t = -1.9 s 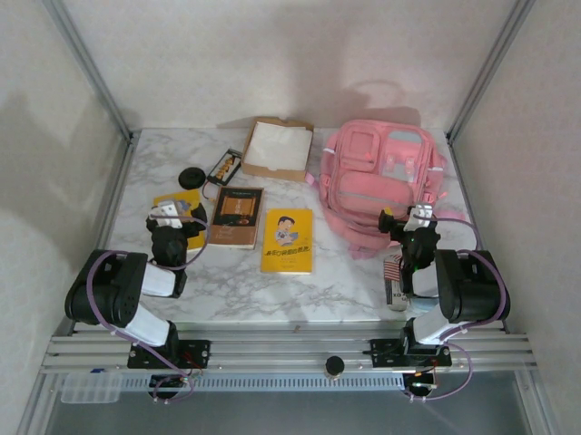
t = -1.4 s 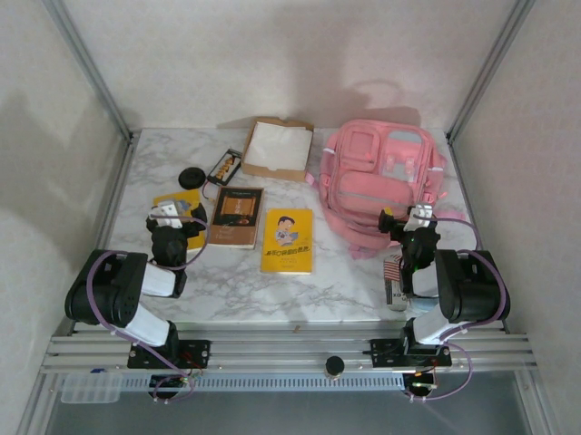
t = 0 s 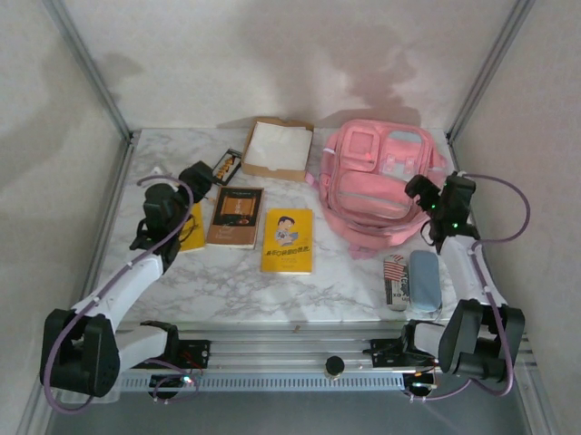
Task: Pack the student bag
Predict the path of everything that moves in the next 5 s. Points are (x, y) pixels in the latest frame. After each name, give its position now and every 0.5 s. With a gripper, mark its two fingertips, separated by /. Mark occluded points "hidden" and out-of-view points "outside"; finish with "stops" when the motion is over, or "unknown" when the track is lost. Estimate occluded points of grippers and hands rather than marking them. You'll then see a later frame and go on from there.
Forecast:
pink backpack: (379, 184) (380, 184) (377, 184) (362, 187) (346, 189) (330, 190) (319, 188) (318, 188) (314, 186) (310, 185) (309, 184)
yellow book with cartoon man reading: (287, 241) (287, 241) (285, 241) (276, 243) (267, 244) (255, 245) (241, 243) (239, 241) (228, 235) (219, 230) (218, 229)
yellow book with cartoon child: (180, 222) (180, 222) (179, 222) (173, 223) (168, 223) (158, 225) (141, 227) (140, 227) (128, 229) (119, 230) (119, 230)
brown book: (236, 217) (236, 217) (234, 217) (227, 218) (219, 220) (207, 221) (192, 220) (190, 219) (178, 217) (168, 216) (168, 216)
cardboard box with white paper: (278, 149) (278, 149) (276, 149) (267, 148) (258, 148) (246, 147) (232, 147) (232, 147) (227, 145) stops
small black and orange box: (225, 168) (225, 168) (224, 168) (216, 167) (209, 167) (199, 167) (185, 169) (184, 170) (177, 169) (172, 168) (172, 168)
round black case: (192, 178) (192, 178) (191, 178) (186, 178) (182, 178) (174, 178) (160, 179) (159, 179) (149, 177) (141, 176) (141, 176)
robot's left gripper: (185, 183)/(204, 165) (279, 196)/(301, 182) (312, 213)/(334, 204) (327, 209)/(339, 203) (324, 209)/(325, 209) (271, 210)/(271, 210) (258, 201)/(271, 196) (294, 232)/(306, 227) (263, 218)/(274, 212) (272, 205)/(286, 198) (312, 223)/(327, 217)
robot's right gripper: (416, 183)/(440, 203) (429, 185)/(449, 208) (421, 198)/(436, 217) (421, 201)/(430, 212) (408, 206)/(412, 210) (353, 210)/(359, 215) (369, 190)/(383, 199) (363, 187)/(373, 194) (346, 200)/(355, 206) (359, 191)/(371, 201) (355, 198)/(359, 201)

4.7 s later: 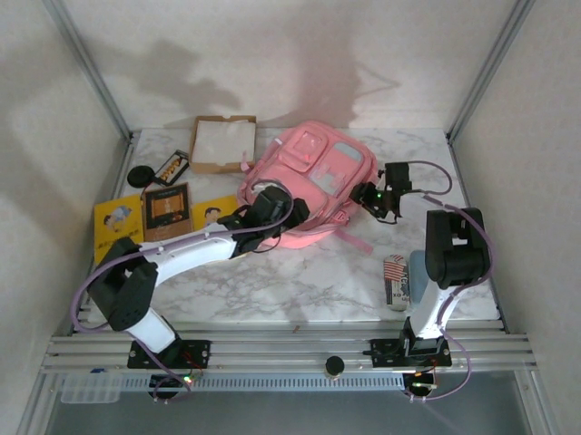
pink backpack: (310, 185) (309, 184) (309, 181) (315, 179) (338, 172) stops
robot's left gripper: (290, 214)/(304, 207) (323, 231)/(339, 225) (339, 240)/(353, 237) (342, 224)/(353, 224) (346, 211)/(356, 214) (352, 207)/(364, 209) (349, 202)/(363, 203) (357, 199)/(364, 199) (349, 206)/(350, 206) (321, 218)/(323, 218) (330, 219)/(331, 219)
robot's right gripper: (352, 197)/(362, 205) (357, 198)/(358, 199) (359, 190)/(359, 191) (366, 188)/(366, 189) (377, 188)/(377, 189) (378, 177)/(378, 178) (378, 178)/(378, 178) (378, 177)/(378, 178) (381, 179)/(381, 180) (386, 175)/(386, 176) (384, 177)/(395, 204)

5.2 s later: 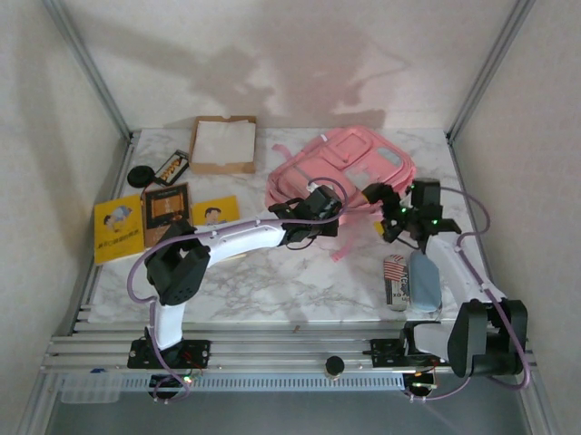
robot's left gripper: (331, 220)/(332, 220) (333, 221)/(334, 221) (321, 227)/(322, 227) (307, 215)/(307, 215) (310, 218)/(311, 218) (312, 220)/(312, 220) (307, 216)/(308, 216) (293, 204)/(293, 204) (289, 205)/(290, 205) stops
robot's right gripper: (363, 196)/(374, 222) (343, 203)/(347, 218) (358, 212)/(358, 213) (374, 190)/(380, 204) (338, 205)/(349, 230) (335, 212)/(340, 227) (346, 217)/(347, 218) (377, 205)/(378, 206) (345, 194)/(364, 199) (306, 214)/(319, 201) (300, 220)/(304, 211)

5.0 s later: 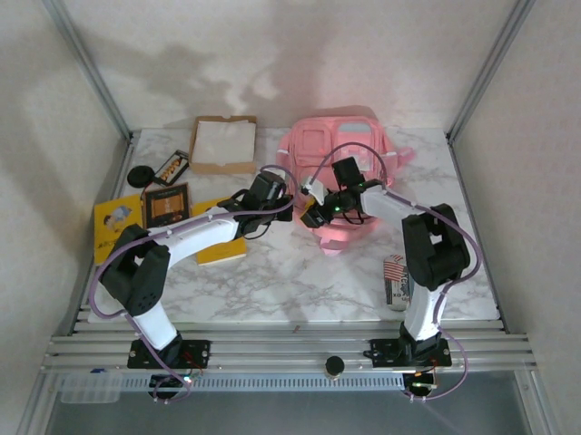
yellow book with cartoon man reading: (218, 229) (218, 229) (218, 229) (218, 229) (218, 229) (219, 229) (220, 228) (221, 226) (223, 225) (234, 218) (245, 202)
robot's left gripper: (288, 203)/(289, 203) (275, 196)/(276, 196) (267, 186)/(267, 186) (223, 199)/(244, 192) (187, 248)/(207, 233) (197, 248)/(215, 237) (198, 249)/(214, 239) (198, 249)/(214, 240) (199, 249)/(215, 240) (198, 240)/(218, 227) (205, 225)/(222, 205)
robot's right gripper: (300, 220)/(305, 211) (304, 214)/(305, 213) (304, 217)/(305, 215) (279, 208)/(297, 195) (244, 236)/(263, 236) (233, 230)/(249, 230) (232, 235)/(246, 236) (236, 233)/(244, 233) (239, 230)/(239, 230) (239, 216)/(239, 216) (255, 182)/(256, 183)

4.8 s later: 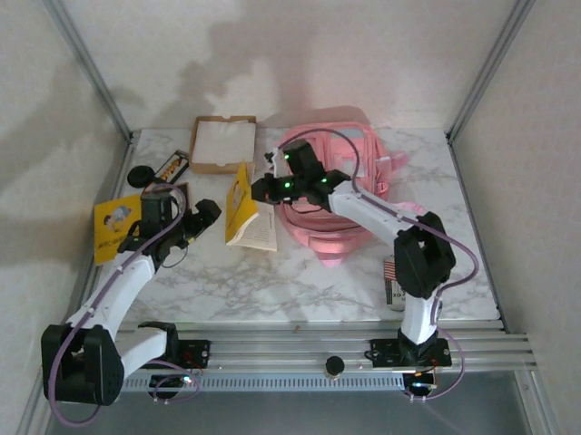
yellow book with cartoon man reading: (247, 208) (242, 193) (245, 183) (246, 179) (253, 177) (288, 170) (323, 164) (367, 164) (414, 173) stops
robot's left gripper: (197, 229)/(216, 210) (222, 209)/(230, 188) (227, 196)/(228, 180) (233, 191)/(233, 185) (243, 189)/(244, 186) (261, 186)/(262, 183) (269, 187)/(271, 182) (298, 184)/(316, 190) (322, 206)/(336, 227) (331, 205)/(338, 218) (334, 198)/(334, 198)
robot's right gripper: (249, 196)/(250, 196) (254, 178)/(254, 179) (259, 173)/(259, 173) (268, 176)/(268, 176) (278, 178)/(288, 188) (289, 176)/(293, 185) (303, 182)/(304, 183) (396, 170)/(397, 172) (422, 181)/(423, 183) stops

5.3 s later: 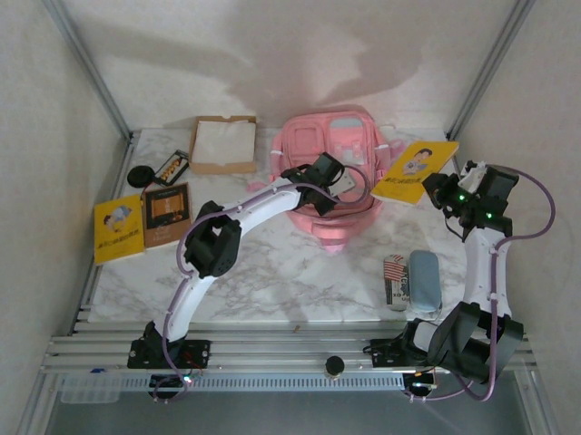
pink backpack: (330, 177) (330, 178) (333, 192) (337, 209) (337, 208) (337, 204) (336, 199) (333, 193) (329, 187) stops
yellow book with cartoon man reading: (415, 172) (414, 174) (416, 175) (419, 176) (420, 176) (421, 176) (421, 176) (418, 189) (414, 205) (380, 210) (347, 211)
robot's left gripper: (330, 197)/(332, 202) (326, 220)/(330, 226) (347, 255)/(353, 262) (350, 228)/(360, 242) (345, 237)/(354, 256) (345, 232)/(348, 237) (345, 230)/(345, 231) (336, 208)/(336, 208) (331, 184)/(332, 185) (332, 170)/(332, 170) (329, 167)/(330, 167)
robot's right gripper: (422, 180)/(423, 182) (422, 182)/(423, 184) (423, 183)/(424, 185) (425, 183)/(426, 185) (428, 184)/(429, 186) (428, 184)/(429, 186) (428, 184)/(429, 186) (428, 189)/(429, 191) (425, 206)/(427, 209) (389, 227)/(390, 228) (358, 210)/(359, 211)

